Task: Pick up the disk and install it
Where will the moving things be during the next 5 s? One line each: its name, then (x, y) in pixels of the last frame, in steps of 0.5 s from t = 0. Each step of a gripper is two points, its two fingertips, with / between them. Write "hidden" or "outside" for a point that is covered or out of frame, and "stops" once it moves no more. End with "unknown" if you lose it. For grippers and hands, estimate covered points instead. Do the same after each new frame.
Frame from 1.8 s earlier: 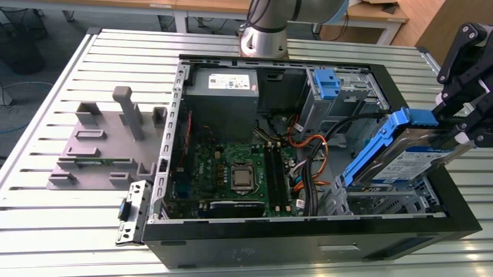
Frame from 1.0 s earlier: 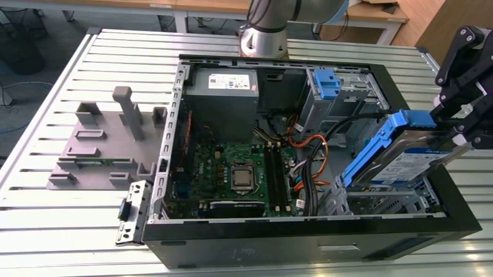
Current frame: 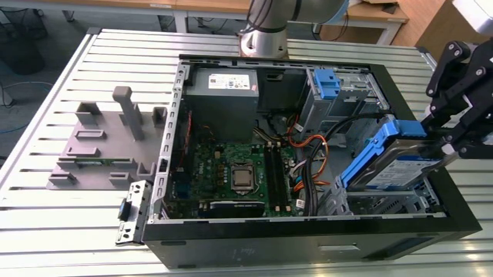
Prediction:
hard disk in blue caddy: (391, 159) (388, 162) (387, 163) (386, 164) (384, 166) (382, 169) (380, 171) (378, 173) (378, 174) (373, 182) (367, 192)
gripper: (413, 137)/(420, 155) (408, 141)/(415, 159) (407, 142)/(414, 160) (406, 143)/(413, 161) (403, 147)/(409, 165) (400, 151)/(406, 168) (395, 155)/(402, 172) (393, 158)/(399, 175) stops

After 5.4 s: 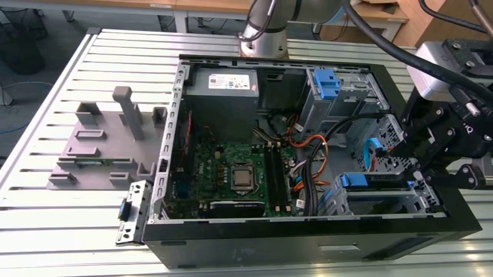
gripper: (391, 157)/(399, 179) (390, 157)/(398, 179) (387, 154)/(394, 175) (383, 157)/(389, 178) (382, 159)/(388, 180) (382, 160)/(389, 180) (383, 159)/(390, 179) (383, 158)/(390, 179) (383, 157)/(389, 177) (381, 152)/(387, 173) (379, 147)/(385, 167)

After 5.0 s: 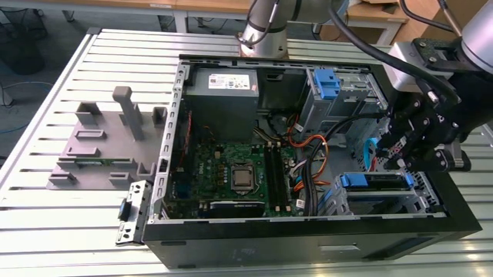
gripper: (379, 147)/(385, 167) (377, 144)/(383, 163) (375, 146)/(382, 165) (374, 147)/(380, 166) (375, 148)/(381, 167) (375, 149)/(381, 167) (376, 149)/(382, 168) (376, 151)/(381, 166) (378, 156)/(379, 161) stops

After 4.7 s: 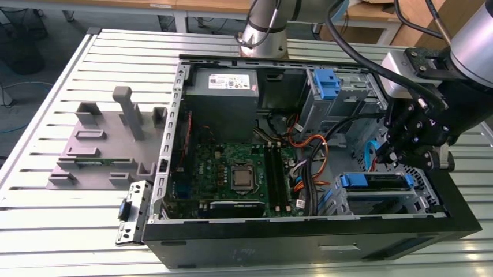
gripper: (378, 157)/(379, 161) (378, 158)/(379, 161) (378, 158)/(379, 161) (378, 159)/(380, 162) (378, 159)/(380, 163) (379, 161)/(380, 164) (380, 164)/(381, 168) (381, 167)/(382, 171) (381, 169)/(382, 172) stops

